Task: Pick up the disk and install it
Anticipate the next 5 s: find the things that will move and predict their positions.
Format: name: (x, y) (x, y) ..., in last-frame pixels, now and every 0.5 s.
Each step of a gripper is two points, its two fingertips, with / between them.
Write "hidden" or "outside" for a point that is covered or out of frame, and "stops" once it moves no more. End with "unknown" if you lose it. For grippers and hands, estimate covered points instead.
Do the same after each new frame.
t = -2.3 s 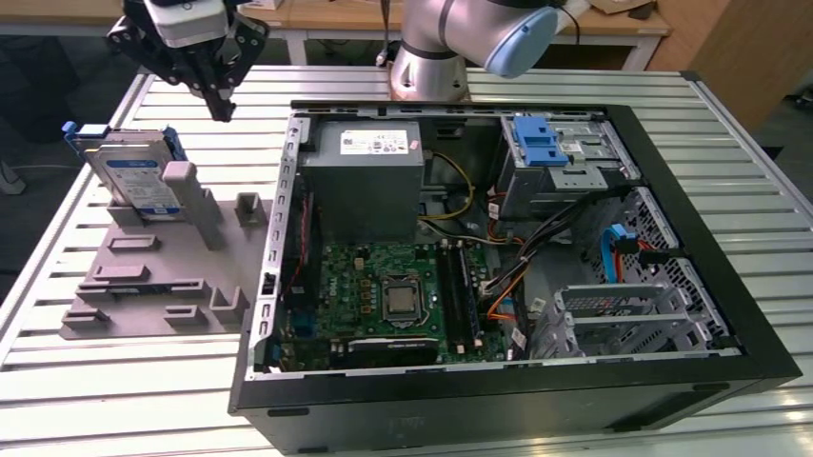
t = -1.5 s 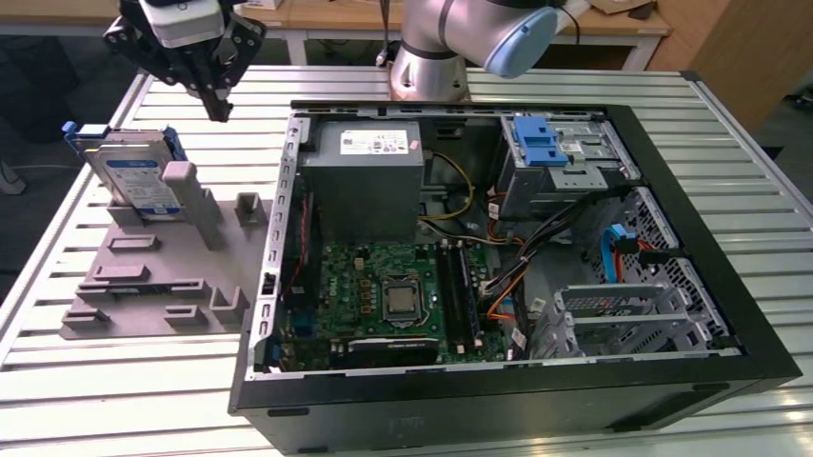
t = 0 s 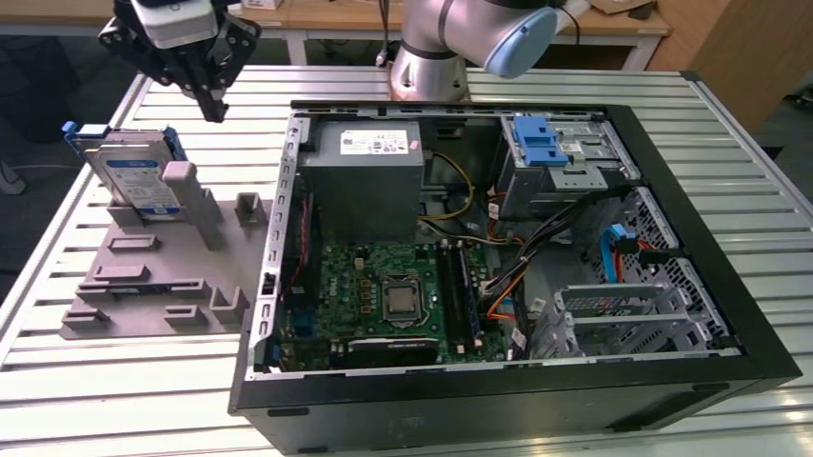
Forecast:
black robot gripper: (210, 121)/(218, 122) (207, 121)/(216, 122) (206, 121)/(215, 122) (203, 121)/(212, 121) (200, 119)/(209, 120) (196, 118)/(205, 119) (195, 118)/(204, 119) (192, 118)/(201, 118) (184, 116)/(193, 116) (175, 114)/(184, 114) (168, 117)/(177, 117)

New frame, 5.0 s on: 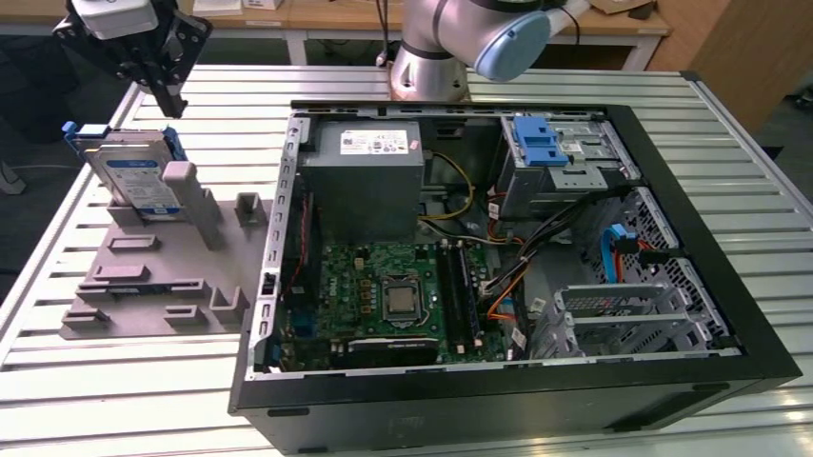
black robot gripper: (168, 117)/(177, 117) (163, 117)/(172, 117) (159, 117)/(168, 117) (156, 117)/(165, 117) (154, 117)/(163, 117) (151, 117)/(160, 117) (149, 117)/(158, 117) (147, 117)/(156, 118) (141, 116)/(150, 117) (128, 116)/(137, 116) (115, 114)/(124, 115)

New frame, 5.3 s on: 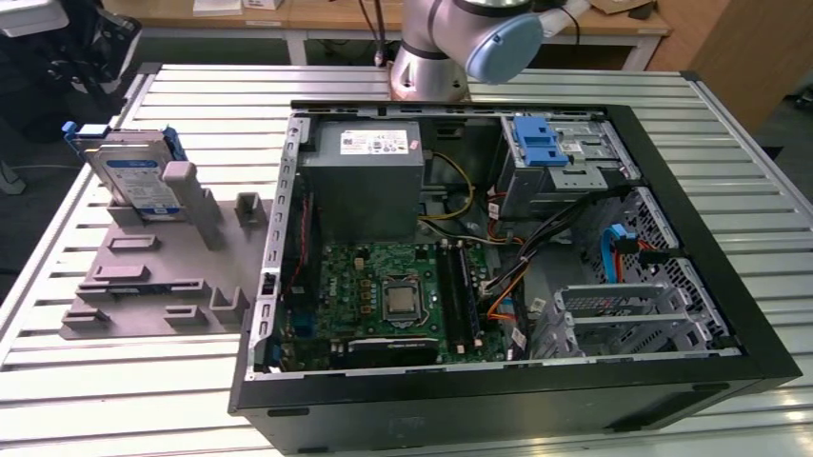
black robot gripper: (107, 113)/(116, 114) (94, 113)/(103, 114) (85, 113)/(94, 114) (83, 113)/(92, 115) (80, 114)/(89, 115) stops

